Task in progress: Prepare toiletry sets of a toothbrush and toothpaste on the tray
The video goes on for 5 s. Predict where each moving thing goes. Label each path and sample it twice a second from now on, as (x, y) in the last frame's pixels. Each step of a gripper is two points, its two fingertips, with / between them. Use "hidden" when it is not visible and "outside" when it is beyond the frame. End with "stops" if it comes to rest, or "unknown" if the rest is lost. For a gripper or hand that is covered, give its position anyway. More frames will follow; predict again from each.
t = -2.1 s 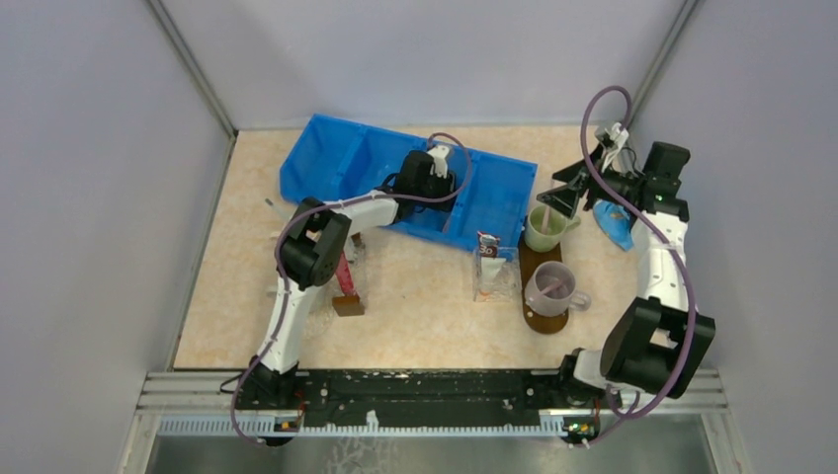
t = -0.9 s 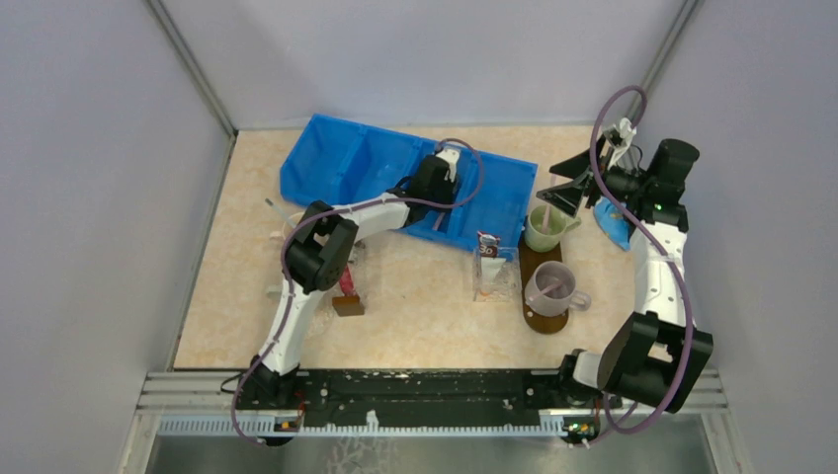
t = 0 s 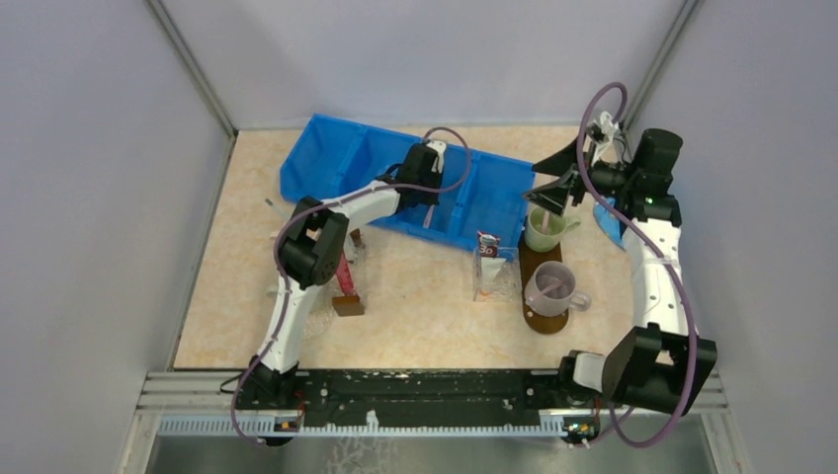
robot's left gripper: (434, 196)/(434, 196) (430, 191)/(437, 193) (432, 184)/(441, 186) (434, 178)/(441, 179) (438, 178)/(438, 178) (436, 150)/(436, 150) (427, 139)/(427, 139) (429, 135)/(430, 136) (424, 189)/(435, 193) (416, 204)/(434, 209) (410, 196)/(433, 206)
robot's right gripper: (521, 193)/(531, 167) (515, 196)/(524, 170) (515, 197)/(523, 172) (515, 198)/(522, 172) (515, 200)/(522, 175) (504, 204)/(510, 179) (473, 189)/(483, 162) (463, 184)/(475, 154) (472, 193)/(483, 163) (485, 199)/(496, 168) (485, 200)/(495, 168)

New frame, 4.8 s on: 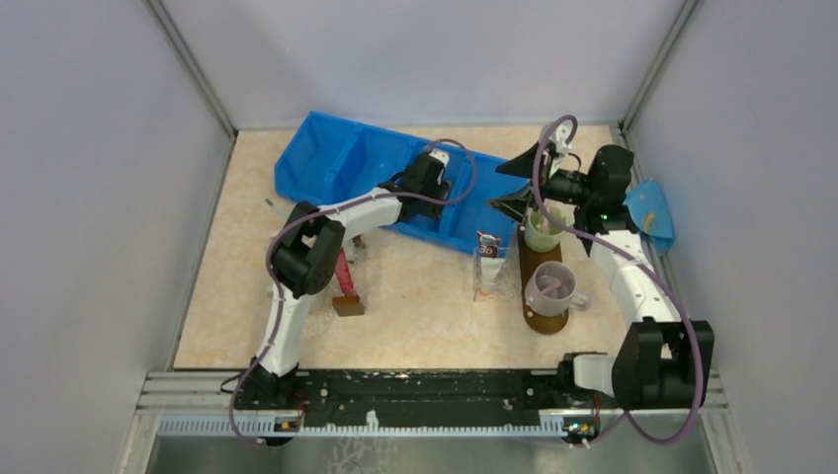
pink toothbrush: hidden hidden hidden (415, 198) (416, 198) (417, 199) (417, 199) (417, 198) (415, 191) (419, 174) (427, 171)
robot's left gripper: (410, 199)/(433, 207) (409, 194)/(434, 203) (408, 196)/(423, 201) (414, 200)/(420, 202) (413, 203)/(421, 205) (418, 203)/(418, 203) (418, 203)/(418, 203) (418, 198)/(418, 198) (419, 185)/(419, 185) (423, 159)/(423, 159) (432, 170)/(432, 170)
robot's right gripper: (485, 199)/(496, 168) (485, 200)/(495, 169) (488, 199)/(498, 167) (490, 199)/(499, 167) (490, 199)/(499, 167) (490, 197)/(499, 165) (489, 200)/(497, 169) (475, 203)/(483, 175) (463, 207)/(472, 183) (441, 194)/(455, 178) (441, 149)/(457, 149)

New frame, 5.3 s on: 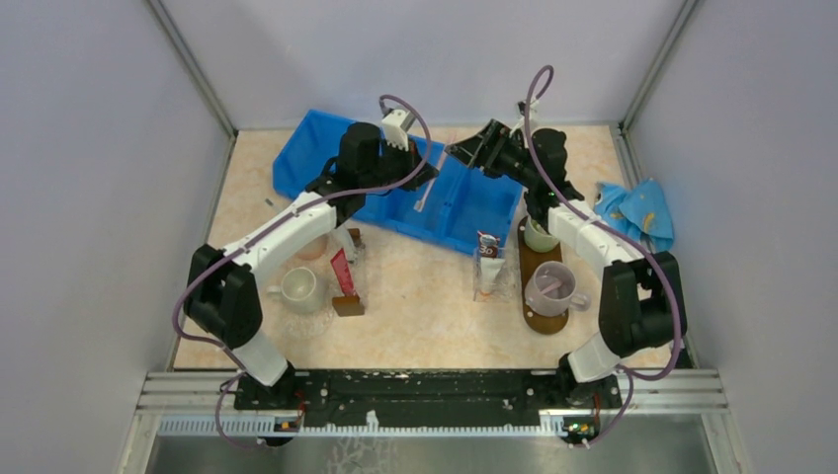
pink toothbrush: (433, 178) (442, 185) (455, 191) (457, 204) (449, 217) (439, 231) (446, 253) (456, 276) (448, 278) (438, 260) (433, 241)
robot's left gripper: (437, 172)/(437, 172) (449, 177)/(449, 177) (431, 195)/(449, 207) (438, 225)/(442, 237) (462, 246)/(462, 246) (433, 254)/(433, 254) (443, 284)/(443, 284) (453, 293)/(454, 293) (411, 249)/(412, 282) (397, 234)/(400, 272) (432, 230)/(433, 236)
robot's right gripper: (446, 149)/(462, 155) (445, 153)/(455, 158) (452, 165)/(453, 166) (449, 179)/(449, 180) (444, 188)/(444, 188) (470, 237)/(475, 198) (477, 257)/(464, 216) (469, 251)/(467, 249) (463, 281)/(462, 277) (445, 272)/(444, 268) (439, 265)/(439, 262)

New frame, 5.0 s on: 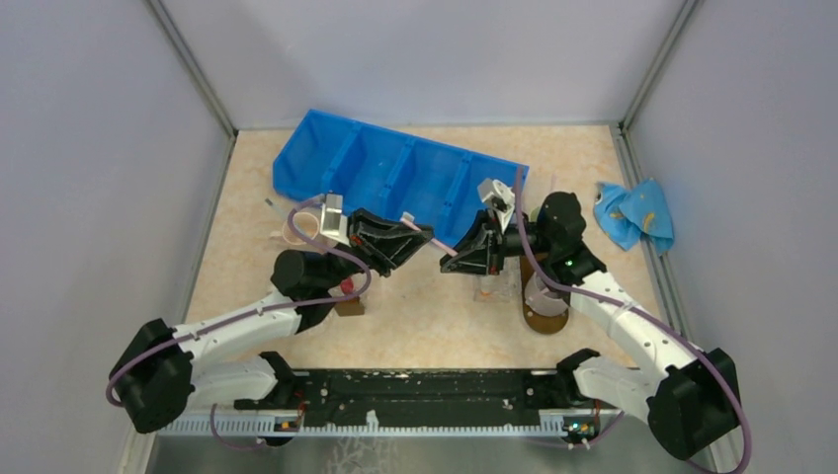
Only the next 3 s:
pink toothbrush: (432, 240) (404, 230) hidden hidden hidden hidden (297, 283)
robot's left gripper: (433, 231)/(434, 234) (403, 216)/(403, 216) (300, 228)/(300, 228) (284, 244)/(284, 244) (292, 253)/(293, 252) (279, 237)/(316, 222) (323, 160)/(350, 182)
robot's right gripper: (439, 265)/(439, 262) (446, 280)/(443, 246) (448, 276)/(449, 242) (449, 275)/(451, 242) (450, 274)/(452, 240) (459, 242)/(472, 205) (514, 151)/(559, 112)

